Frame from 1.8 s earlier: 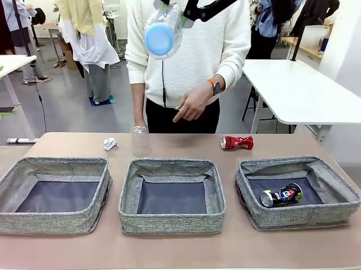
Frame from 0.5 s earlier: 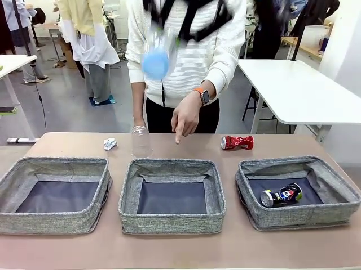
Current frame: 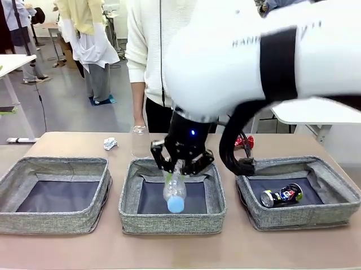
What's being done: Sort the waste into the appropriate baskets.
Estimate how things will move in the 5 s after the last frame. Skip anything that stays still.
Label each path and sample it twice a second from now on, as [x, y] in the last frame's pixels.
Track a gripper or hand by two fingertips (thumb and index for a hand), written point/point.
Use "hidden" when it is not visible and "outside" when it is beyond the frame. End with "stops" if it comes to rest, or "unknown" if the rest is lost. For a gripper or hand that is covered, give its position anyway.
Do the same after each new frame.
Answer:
clear plastic bottle with blue cap: [175, 188] [177, 163] [175, 168] [171, 176] [170, 191] [167, 196] stops
hand on the left: [146, 134]/[141, 141] [146, 134]/[141, 141] [145, 134]/[140, 141] [144, 134]/[139, 142] [144, 134]/[139, 142] [141, 134]/[136, 142] [137, 135]/[133, 142] [134, 135]/[130, 142] [132, 134]/[128, 141] [133, 134]/[129, 142] [139, 134]/[135, 142]
robot's right gripper: [175, 180]/[167, 179] [179, 162]/[171, 160] [178, 167]/[171, 165] [184, 177]/[156, 169] [182, 175]/[157, 168] [186, 174]/[154, 164] [175, 174]/[144, 158] [242, 132]/[236, 91] [322, 136]/[332, 98] [331, 141]/[344, 105] [328, 140]/[340, 103]

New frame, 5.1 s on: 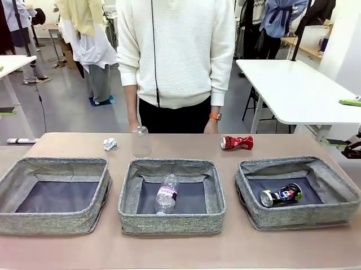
hand on the left: [140, 134]/[136, 142] [144, 125]/[139, 131] [144, 110]/[142, 120] [144, 110]/[142, 120] [143, 110]/[140, 121] [144, 111]/[141, 122] [145, 112]/[142, 123] [145, 112]/[143, 124] [146, 113]/[145, 125] stops
robot's left gripper: [2, 70]/[14, 108] [2, 70]/[14, 108] [2, 70]/[14, 108] [2, 70]/[14, 108] [50, 86]/[52, 108] [95, 125]/[86, 117] [96, 126]/[87, 119] [112, 141]/[109, 127] [123, 148]/[122, 135] [135, 146]/[133, 134] [143, 149]/[141, 138]

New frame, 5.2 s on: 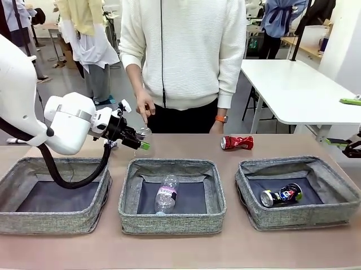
clear plastic cup: [144, 143] [146, 144] [147, 143] [148, 142] [152, 125] [157, 98] [158, 97] [158, 96] [158, 96] [158, 84] [157, 72]
hand on the left: [147, 113]/[147, 124] [147, 112]/[147, 123] [145, 111]/[145, 123] [143, 111]/[143, 122] [142, 112]/[145, 121] [140, 119]/[146, 124] [137, 124]/[140, 130] [134, 130]/[134, 136] [131, 135]/[127, 142] [134, 135]/[130, 142] [137, 135]/[133, 142]
hand on the right: [209, 138]/[212, 145] [208, 137]/[211, 145] [206, 137]/[209, 144] [203, 136]/[206, 143] [200, 135]/[203, 143] [197, 135]/[200, 142] [196, 135]/[200, 142] [196, 135]/[199, 142] [196, 134]/[199, 142] [198, 135]/[201, 143] [199, 136]/[202, 144]
robot's left gripper: [146, 148]/[142, 138] [150, 149]/[146, 141] [151, 147]/[150, 144] [151, 145]/[150, 143] [151, 138]/[150, 136] [163, 96]/[161, 95] [163, 96]/[161, 95] [164, 96]/[162, 96] [163, 98]/[161, 97] [171, 97]/[169, 98] [162, 84]/[155, 86]

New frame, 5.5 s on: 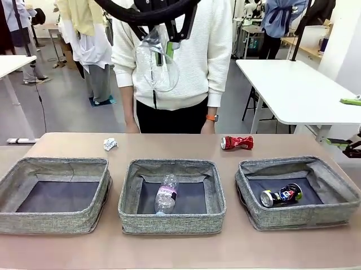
clear plastic cup: [157, 60] [158, 59] [159, 59] [159, 59] [159, 59] [161, 61] [166, 96] [168, 161] [166, 184] [183, 183] [196, 186]
hand on the left: [139, 135]/[135, 142] [141, 135]/[137, 142] [142, 135]/[138, 142] [152, 125]/[150, 135] [165, 113]/[164, 126] [167, 117]/[163, 131] stops
robot's left gripper: [170, 65]/[162, 66] [172, 65]/[165, 66] [172, 65]/[165, 65] [172, 65]/[165, 65] [172, 65]/[165, 65] [172, 65]/[165, 65] [179, 85]/[172, 86] [173, 173]/[167, 173] [172, 183]/[166, 183] [179, 178]/[161, 179] [187, 174]/[154, 177]

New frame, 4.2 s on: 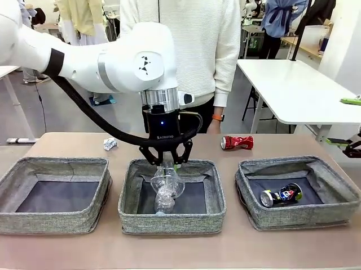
clear plastic cup: [168, 178] [194, 186] stops
hand on the left: [167, 117]/[164, 132] [167, 117]/[164, 132] [164, 118]/[161, 132] [153, 127]/[156, 132] [135, 134]/[131, 142] [136, 135]/[132, 142] [137, 135]/[133, 143] [139, 135]/[135, 143] [144, 134]/[140, 142] stops
hand on the right: [207, 137]/[210, 145] [207, 137]/[210, 145] [206, 137]/[209, 145] [200, 137]/[203, 144] [196, 136]/[200, 143] [198, 134]/[200, 139] [199, 132]/[200, 136] [204, 127]/[204, 132] [221, 115]/[227, 126] [222, 114]/[237, 127] [221, 113]/[236, 127]
robot's left gripper: [182, 174]/[156, 176] [182, 177]/[158, 178] [190, 171]/[157, 175] [144, 119]/[124, 139] [48, 117]/[46, 148] outside [11, 115]/[14, 149] stops

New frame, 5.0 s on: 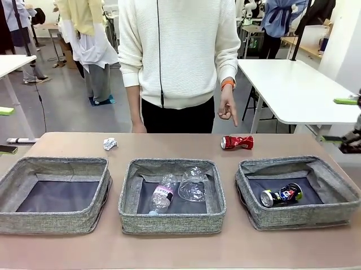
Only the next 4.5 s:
hand on the right: [221, 113]/[236, 127] [220, 113]/[235, 126] [220, 113]/[235, 126] [219, 113]/[234, 126] [220, 113]/[234, 126] [219, 114]/[233, 127] [218, 114]/[232, 128] [218, 114]/[231, 128] stops
robot's right gripper: [324, 138]/[335, 103] [251, 105]/[245, 88] [236, 122]/[226, 125] [241, 138]/[238, 149] [248, 125]/[251, 141] [240, 131]/[239, 146] [240, 136]/[239, 150] [239, 143]/[239, 145] [241, 142]/[240, 146] [242, 144]/[241, 147]

